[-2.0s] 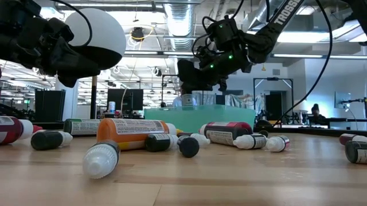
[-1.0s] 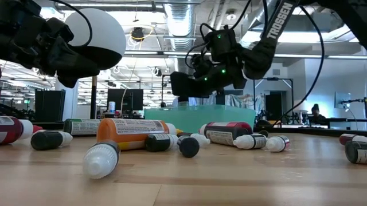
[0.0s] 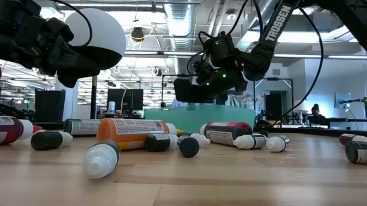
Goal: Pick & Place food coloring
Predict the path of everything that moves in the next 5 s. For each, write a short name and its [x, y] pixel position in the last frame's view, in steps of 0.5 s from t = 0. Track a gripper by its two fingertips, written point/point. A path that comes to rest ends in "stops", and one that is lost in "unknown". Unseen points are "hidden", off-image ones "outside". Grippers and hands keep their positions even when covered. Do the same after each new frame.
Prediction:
robot's left gripper: [99, 73]/[95, 68] [99, 73]/[95, 68] [99, 73]/[95, 68] [99, 73]/[95, 67] [99, 73]/[95, 68] [99, 73]/[95, 68] [99, 73]/[96, 68] [93, 73]/[87, 66] stops
robot's right gripper: [182, 101]/[190, 101] [183, 101]/[190, 101] [182, 101]/[188, 102] [184, 100]/[189, 101] [182, 97]/[187, 99] [184, 97]/[189, 98] [182, 88]/[187, 90] [184, 61]/[189, 62] [193, 101]/[195, 101] [196, 106]/[196, 106] [197, 107]/[197, 107]

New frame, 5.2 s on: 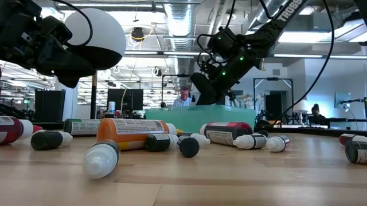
robot's left gripper: [94, 73]/[88, 67] [94, 73]/[88, 67] [94, 73]/[87, 67] [94, 73]/[87, 67] [94, 73]/[88, 67] [94, 73]/[88, 67] [94, 73]/[88, 67] [94, 71]/[88, 64] [95, 52]/[89, 40] [104, 20]/[96, 6] [136, 15]/[132, 5]
robot's right gripper: [196, 108]/[196, 108] [190, 117]/[190, 117] [196, 121]/[196, 121] [194, 117]/[194, 117] [193, 119]/[193, 119] [191, 116]/[191, 116] [187, 112]/[187, 112] [177, 100]/[177, 100] [190, 51]/[190, 51] [211, 19]/[211, 19] [222, 6]/[222, 6]

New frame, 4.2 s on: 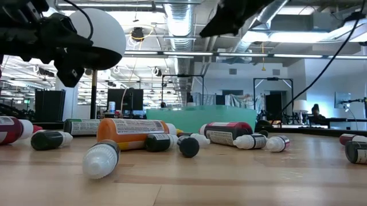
robot's left gripper: [98, 54]/[92, 43] [117, 3]/outside [134, 39]/[133, 33] [165, 37]/[165, 32] [138, 68]/[138, 66] [135, 74]/[137, 73] [119, 76]/[122, 75] [104, 93]/[107, 94] [119, 101]/[125, 101] [117, 102]/[123, 101] [97, 114]/[103, 114]
robot's right gripper: [201, 36]/[201, 36] [216, 13]/[216, 13] [233, 6]/[233, 6] [254, 7]/[254, 7] [256, 12]/[256, 12] stops

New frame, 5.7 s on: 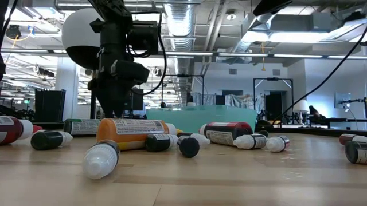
green food coloring bottle: [89, 127] [89, 127] [88, 127] [88, 128] [88, 128] [87, 128] [83, 128] [79, 128] [76, 128] [75, 128] [73, 128]
robot's left gripper: [109, 118]/[117, 116] [110, 118]/[117, 116] [102, 129]/[109, 127] [98, 129]/[101, 127] [103, 129]/[104, 127] [87, 129]/[86, 127] [108, 129]/[109, 126] [104, 128]/[104, 126] [96, 128]/[95, 126] [91, 129]/[90, 124] [94, 129]/[95, 125]

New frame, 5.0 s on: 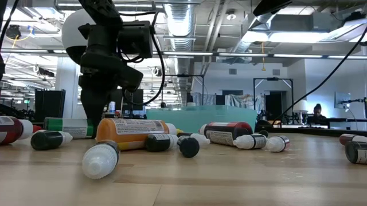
green food coloring bottle: [73, 128] [71, 128] [69, 128] [67, 128] [64, 128] [61, 128] [58, 127] [56, 127] [53, 127] [50, 127] [46, 127]
robot's left gripper: [94, 129]/[95, 125] [109, 129]/[112, 124] [96, 144]/[97, 142] [91, 137]/[95, 136] [83, 136]/[87, 136] [85, 136]/[87, 136] [86, 136]/[84, 136] [85, 136]/[83, 135] [75, 136]/[72, 135] [74, 135]/[70, 134] [72, 135]/[67, 134]

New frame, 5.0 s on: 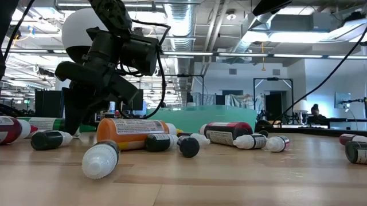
green food coloring bottle: [46, 127] [47, 127] [47, 127] [48, 127] [48, 127] [48, 127] [78, 117] [116, 104] [152, 93] [170, 82] [184, 73]
robot's left gripper: [72, 135]/[67, 134] [73, 135]/[68, 135] [73, 135]/[69, 135] [75, 136]/[71, 136] [75, 136]/[71, 136] [75, 136]/[71, 135] [109, 120]/[106, 119] [148, 94]/[146, 92] [167, 80]/[166, 78] [178, 65]/[178, 63] [192, 59]/[195, 58]

